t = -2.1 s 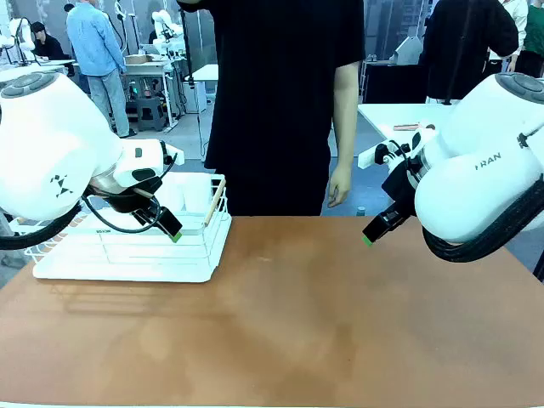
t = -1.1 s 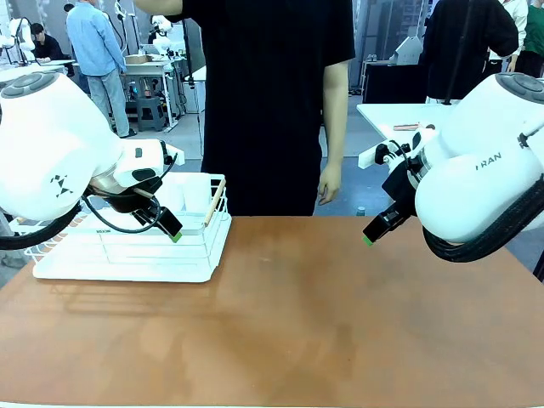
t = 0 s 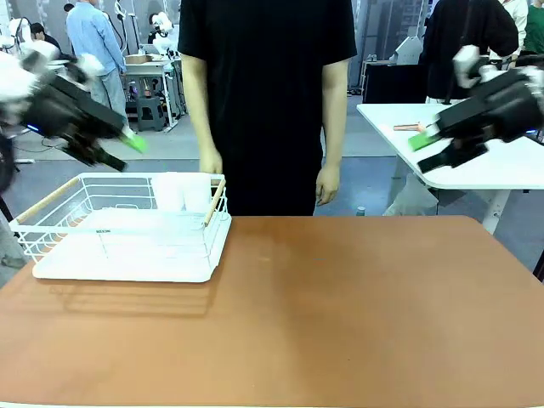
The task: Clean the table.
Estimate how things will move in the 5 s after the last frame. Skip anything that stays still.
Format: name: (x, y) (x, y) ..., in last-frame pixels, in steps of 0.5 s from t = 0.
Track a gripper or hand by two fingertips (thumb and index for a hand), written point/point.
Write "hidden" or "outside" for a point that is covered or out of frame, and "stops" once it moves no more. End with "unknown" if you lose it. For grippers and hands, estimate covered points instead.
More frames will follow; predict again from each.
pink lint roller: (415, 127) (415, 127) (415, 127) (415, 127) (415, 127) (415, 127) (415, 127) (417, 125) (431, 111) (367, 114) (255, 112)
hand on the left: (220, 176)/(214, 187) (219, 178)/(213, 189) (218, 180)/(212, 191) (217, 183)/(211, 194) (212, 186)/(207, 197) (216, 194)/(210, 205) (253, 208)/(248, 214) (297, 187)/(293, 194) (280, 185)/(278, 190) (273, 159)/(273, 168) (240, 114)/(242, 127)
hand on the right: (318, 196)/(318, 205) (317, 197)/(317, 206) (316, 198)/(316, 207) (315, 197)/(315, 206) (313, 189)/(313, 198) (318, 173)/(319, 182) (356, 134)/(363, 141) (391, 119)/(400, 123) (415, 106)/(417, 112) (375, 99)/(369, 110) (258, 90)/(255, 103)
robot's left gripper: (139, 147)/(123, 166) (3, 118)/(0, 158) outside stops
robot's right gripper: (421, 163)/(415, 139) (532, 175)/outside outside stops

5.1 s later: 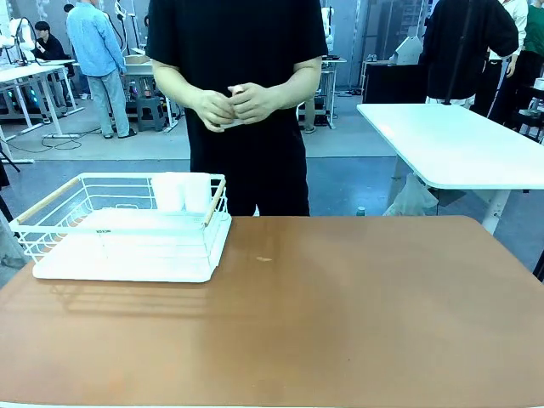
pink lint roller: (231, 110) (148, 130) (101, 139) (101, 142) (98, 144) (90, 146) (82, 148) stops
hand on the left: (232, 104)/(234, 118) (146, 118)/(138, 132) (102, 131)/(86, 139) (102, 133)/(87, 142) (97, 136)/(82, 144) (88, 139)/(73, 146) (82, 139)/(65, 147) stops
hand on the right: (231, 88)/(230, 101) (291, 153)/(290, 166) (329, 202)/(332, 210) (331, 209)/(334, 217) (321, 208)/(323, 216) (299, 210)/(302, 216) (309, 207)/(310, 215) stops
robot's left gripper: outside outside outside outside outside (9, 99)/outside (45, 110)/(21, 149) (61, 118)/(38, 156) (62, 121)/(41, 158) (64, 129)/(53, 150) (63, 137)/(62, 139)

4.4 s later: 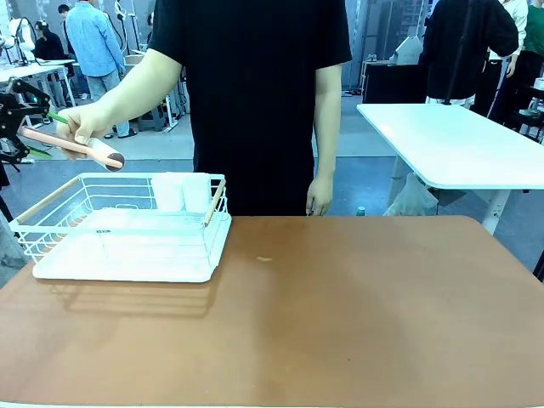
pink lint roller: (82, 150) (82, 148) (82, 146) (82, 147) (83, 148) (83, 148) (83, 148) (83, 148) (83, 148) (86, 149) (95, 165)
white dish rack: (128, 229) (128, 229) (128, 229) (128, 229) (128, 229) (128, 229) (128, 229) (143, 220) (194, 197) (285, 166) (327, 153)
hand on the left: (81, 140)/(65, 148) (81, 138)/(65, 146) (90, 141)/(75, 149) (131, 160)/(121, 171) (173, 180)/(167, 193) (163, 188)/(158, 203) (92, 194)/(78, 212) (98, 184)/(85, 202) (139, 167)/(130, 186) (209, 150)/(204, 171) (248, 142)/(241, 164)
hand on the right: (308, 211)/(312, 218) (307, 210)/(311, 218) (307, 210)/(310, 218) (307, 210)/(311, 218) (308, 210)/(311, 218) (268, 200)/(269, 209) (225, 210)/(230, 229) (232, 192)/(238, 219) (275, 169)/(281, 196) (351, 145)/(354, 167) (379, 132)/(381, 153)
robot's left gripper: (65, 127)/(51, 152) (63, 135)/(60, 142) (63, 135)/(60, 141) (66, 135)/(62, 144) (66, 135)/(62, 144) (66, 135)/(61, 144) (66, 135)/(61, 144) (66, 135)/(61, 144) (66, 135)/(61, 144) (66, 135)/(61, 144) (86, 144)/(79, 149)

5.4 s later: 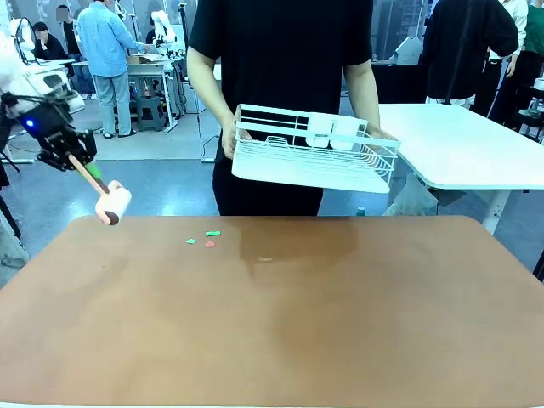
pink lint roller: (105, 195) (110, 206) (111, 207) (123, 216) (131, 219) (136, 222) (145, 227) (176, 228) (214, 229) (219, 217) (178, 161)
white dish rack: (313, 150) (269, 145) (258, 145) (270, 147) (277, 145) (279, 144) (279, 145) (281, 145) (281, 146) (283, 148) (286, 148)
small green paper scrap: (191, 241) (191, 241) (191, 241) (191, 241) (191, 241) (191, 241) (191, 241) (199, 239) (228, 229) hidden hidden
long green paper scrap: (212, 233) (212, 233) (212, 233) (212, 233) (212, 233) (212, 233) (212, 233) (212, 233) hidden (232, 212) (196, 161)
red paper scrap: (210, 245) (210, 245) (210, 245) (210, 245) (210, 245) (210, 245) (210, 245) (210, 245) hidden (231, 220) (192, 169)
hand on the left: (245, 134)/(231, 156) (208, 126)/(200, 146) (196, 125)/(189, 145) (209, 126)/(202, 146) (216, 125)/(209, 145) (218, 123)/(212, 143) (218, 123)/(212, 143) (218, 123)/(211, 144) (218, 124)/(211, 145) (222, 126)/(214, 146) (224, 127)/(216, 147)
hand on the right: (369, 130)/(376, 150) (334, 129)/(340, 150) (317, 127)/(323, 148) (331, 129)/(336, 149) (339, 128)/(345, 148) (342, 127)/(347, 146) (342, 127)/(347, 147) (342, 127)/(347, 147) (341, 128)/(347, 148) (343, 130)/(348, 150) (345, 131)/(351, 151)
robot's left gripper: (98, 178)/(91, 181) (104, 193)/(97, 195) (105, 191)/(98, 193) (115, 200)/(109, 203) (122, 202)/(117, 205) (127, 206)/(122, 210) (131, 212)/(127, 217) (162, 215)/(157, 219) (207, 217)/(203, 221) (215, 213)/(211, 218) (173, 148)/(167, 153)

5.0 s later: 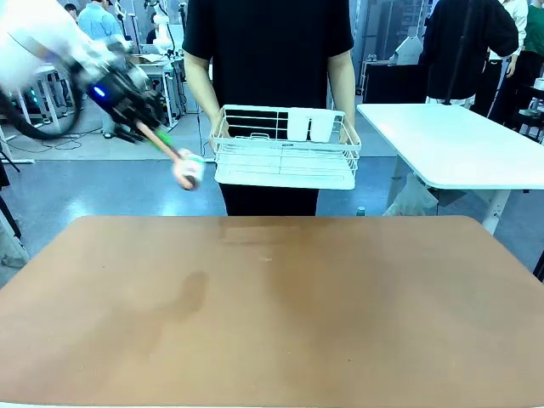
pink lint roller: (178, 161) (65, 157) (68, 167) stops
white dish rack: (286, 148) (281, 149) (274, 150) (261, 156) (249, 161) (243, 177) (249, 208) (250, 228) (250, 233) stops
long green paper scrap: (196, 161) (85, 162) (88, 171) stops
red paper scrap: (192, 169) (72, 173) (76, 182) stops
hand on the left: (224, 127)/(216, 147) (220, 127)/(212, 147) (213, 130)/(206, 148) (198, 136)/(191, 154) (183, 142)/(176, 160) (173, 157)/(165, 175) (169, 185)/(160, 204) (168, 199)/(158, 214) (162, 201)/(152, 210) (207, 192)/(201, 199) (217, 202)/(211, 212)
hand on the right: (345, 131)/(351, 151) (342, 131)/(347, 151) (336, 133)/(339, 152) (326, 138)/(330, 157) (316, 144)/(321, 163) (316, 158)/(321, 177) (331, 187)/(336, 205) (342, 204)/(347, 226) (345, 208)/(349, 228) (337, 201)/(339, 212) (322, 202)/(320, 213)
robot's left gripper: (173, 148)/(167, 153) (60, 139)/(51, 140) (64, 146)/(55, 147) stops

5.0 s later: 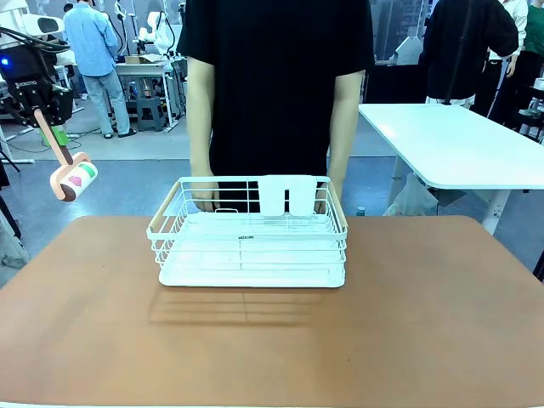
pink lint roller: (67, 165) (76, 161) (87, 169) (90, 176) (94, 182) (103, 204) (110, 224) (113, 234) (111, 238) (111, 248) (111, 253)
long green paper scrap: (88, 169) (90, 166) hidden hidden hidden hidden hidden hidden hidden (102, 237) (102, 237)
red paper scrap: (75, 180) (88, 175) hidden hidden hidden hidden hidden hidden hidden (124, 235) (124, 235)
hand on the left: (217, 202)/(211, 212) (206, 199)/(201, 211) (193, 196)/(186, 207) (189, 190)/(181, 200) (211, 193)/(205, 204) (224, 197)/(219, 209) (218, 196)/(212, 205) (215, 196)/(210, 205) stops
hand on the right: (322, 202)/(320, 213) (307, 192)/(306, 204) (287, 190)/(287, 202) (285, 185)/(284, 197) (304, 186)/(303, 198) (314, 188)/(314, 200) (313, 187)/(314, 199) (309, 186)/(308, 198) stops
robot's left gripper: (63, 145)/(54, 145) (72, 143)/(62, 145) (84, 151)/(78, 156) (85, 161)/(80, 166) (86, 165)/(81, 170) (94, 192)/(90, 198) (103, 212)/(100, 218) (107, 210)/(97, 233) (100, 202)/(86, 231) (80, 190)/(57, 217) (80, 190)/(57, 217)

